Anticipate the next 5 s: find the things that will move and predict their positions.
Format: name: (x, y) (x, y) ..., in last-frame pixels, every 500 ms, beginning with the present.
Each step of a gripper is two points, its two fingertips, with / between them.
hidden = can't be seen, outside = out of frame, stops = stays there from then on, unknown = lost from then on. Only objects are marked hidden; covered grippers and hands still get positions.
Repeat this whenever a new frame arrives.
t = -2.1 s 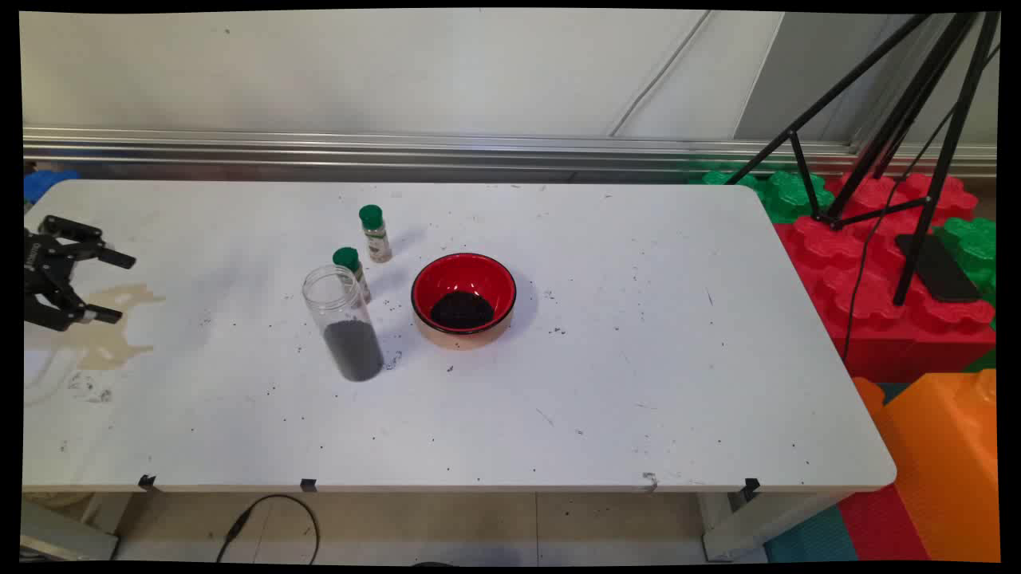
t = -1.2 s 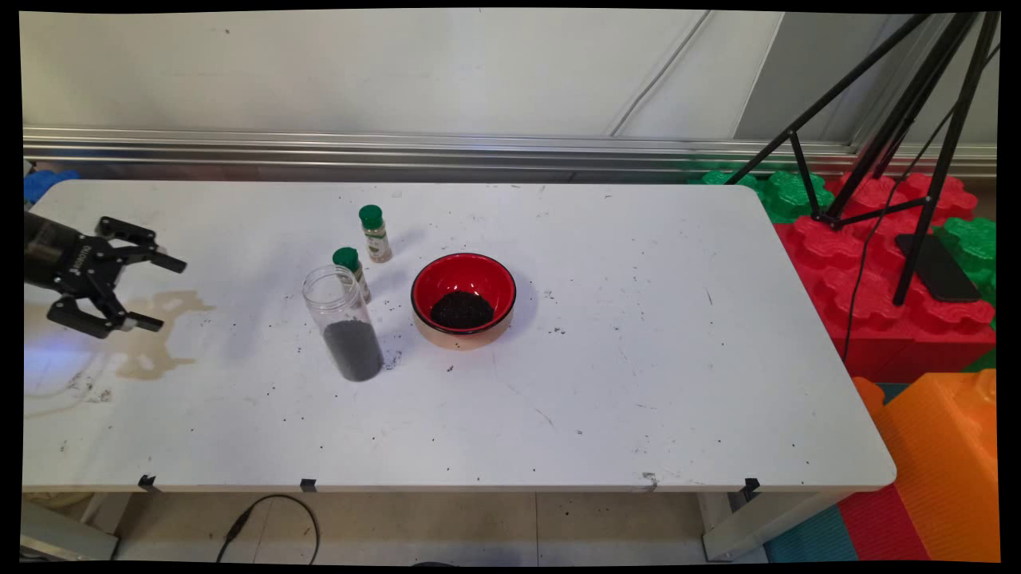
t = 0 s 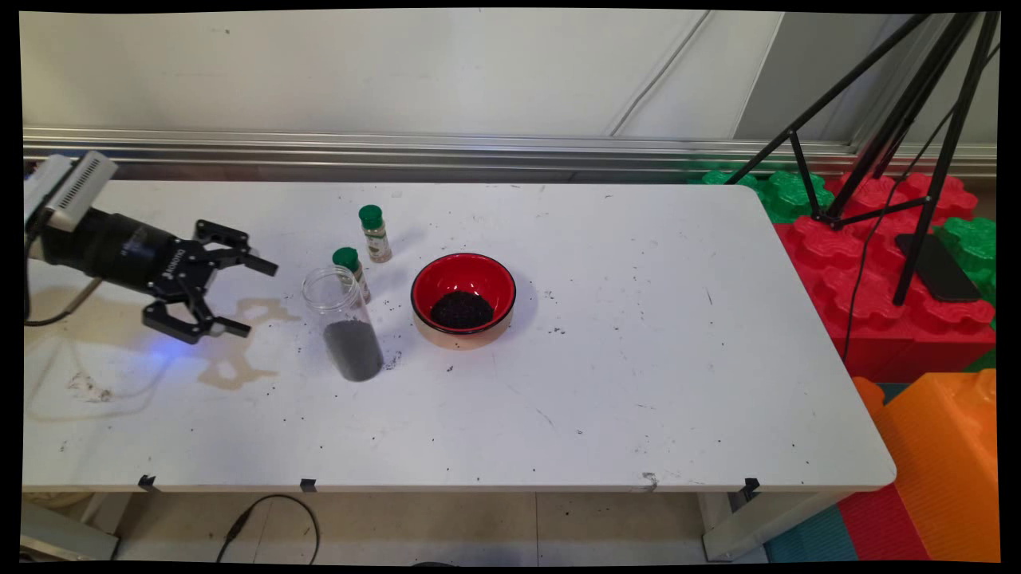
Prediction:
clear jar of dark grains: (345, 325) (345, 325) (345, 325) (345, 325) (345, 325) (346, 322) (348, 318) (350, 306) (356, 279) (370, 243) (388, 210)
black two-finger gripper: (249, 332)/(276, 269) (286, 337)/(310, 275) (319, 341)/(338, 279) (345, 337)/(358, 278) (352, 342)/(364, 285) (358, 337)/(369, 289) (364, 331)/(372, 292) (367, 318)/(374, 282) (373, 290)/(379, 255) (388, 254)/(393, 218) (409, 220)/(412, 186)

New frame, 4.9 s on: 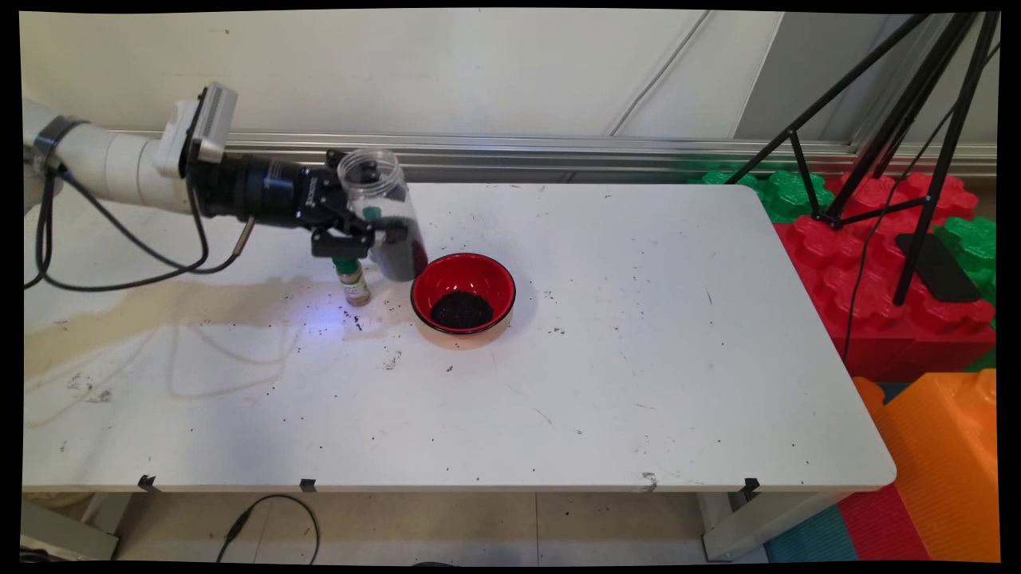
clear jar of dark grains: (383, 217) (403, 193) (424, 175) (438, 169) (450, 167) (455, 168) (458, 171) (457, 177) stops
black two-finger gripper: (404, 226)/(407, 191) (424, 204)/(426, 170) (444, 188)/(447, 151) (457, 185)/(460, 147) (467, 190)/(467, 148) (472, 191)/(473, 149) (475, 194)/(477, 153) (473, 200)/(478, 159) (472, 204)/(478, 165) stops

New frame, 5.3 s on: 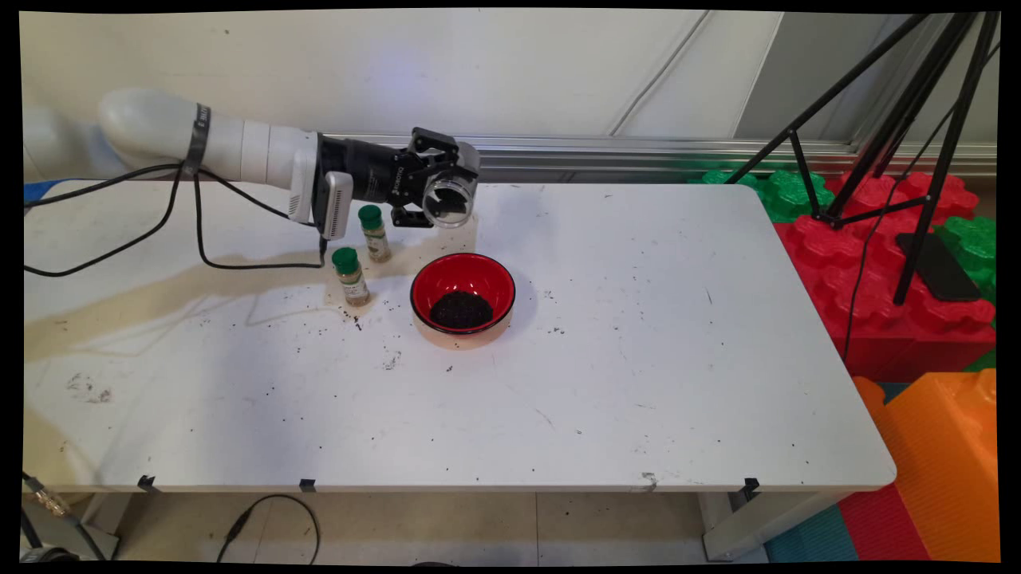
black two-finger gripper: (469, 201)/(475, 172) (469, 199)/(475, 173) (469, 196)/(475, 174) (469, 194)/(475, 176) (469, 192)/(476, 177) (471, 187)/(477, 179) (473, 184)/(479, 181) (474, 181)/(481, 182) stops

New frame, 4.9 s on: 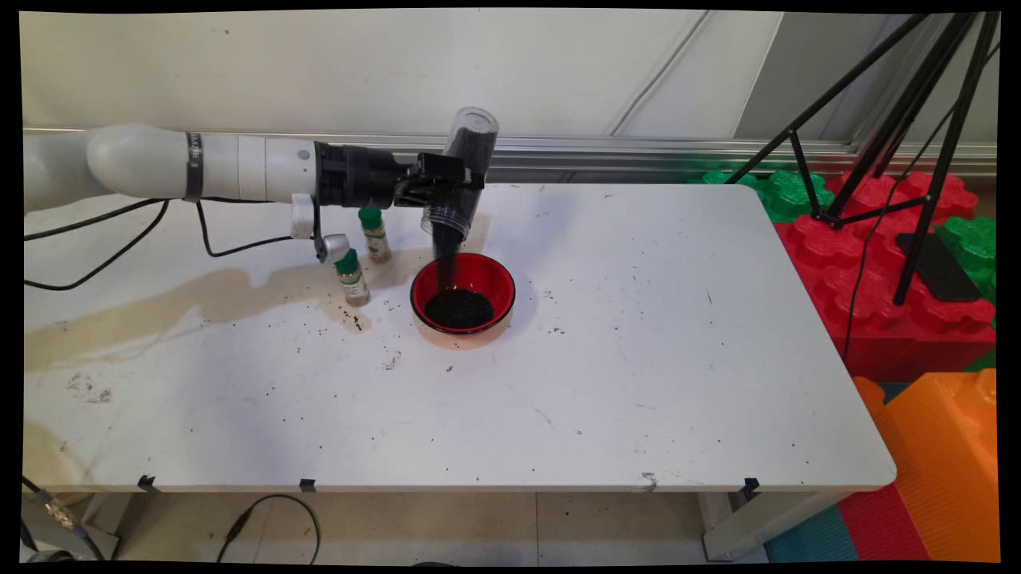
clear jar of dark grains: (459, 175) (459, 177) (459, 179) (459, 181) (457, 183) (456, 185) (456, 184) (454, 177) (446, 169) (438, 162) (424, 163)
black two-finger gripper: (477, 175)/(483, 187) (477, 177)/(483, 188) (477, 182)/(483, 186) (477, 188)/(483, 183) (476, 194)/(482, 180) (475, 200)/(482, 175) (474, 205)/(480, 168) (474, 202)/(478, 157) (468, 193)/(469, 148) (460, 182)/(458, 139) (448, 180)/(448, 140)

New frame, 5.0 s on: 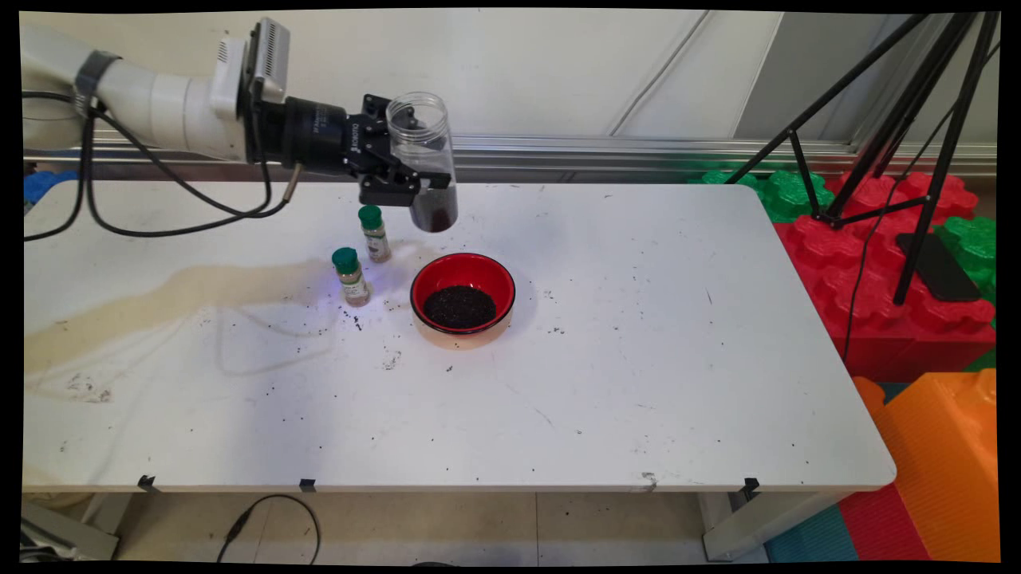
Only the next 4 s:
clear jar of dark grains: (424, 163) (402, 178) (381, 202) (365, 231) (354, 257) (343, 282) (337, 301) (335, 316) (336, 326)
black two-finger gripper: (448, 180)/(448, 140) (428, 196)/(429, 155) (405, 221)/(408, 179) (387, 248)/(391, 208) (374, 274)/(379, 235) (363, 300)/(370, 261) (355, 319)/(363, 280) (353, 332)/(361, 294) (354, 342)/(362, 303)

